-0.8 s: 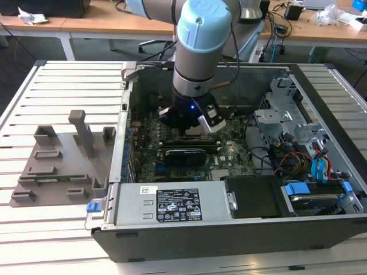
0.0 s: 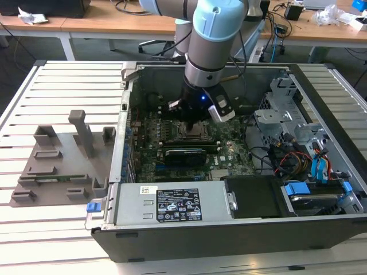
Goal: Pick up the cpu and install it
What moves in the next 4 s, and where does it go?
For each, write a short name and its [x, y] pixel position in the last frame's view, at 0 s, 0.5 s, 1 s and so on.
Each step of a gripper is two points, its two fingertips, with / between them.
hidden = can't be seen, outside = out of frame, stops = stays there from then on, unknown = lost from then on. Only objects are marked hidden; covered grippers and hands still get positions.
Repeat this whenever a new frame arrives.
gripper: [189, 128]/[189, 128] [191, 126]/[191, 126] [192, 128]/[191, 128] [192, 127]/[192, 127] [193, 120]/[193, 121] [193, 116]/[193, 116] [194, 113]/[194, 113] [195, 107]/[195, 107] [196, 98]/[196, 98]

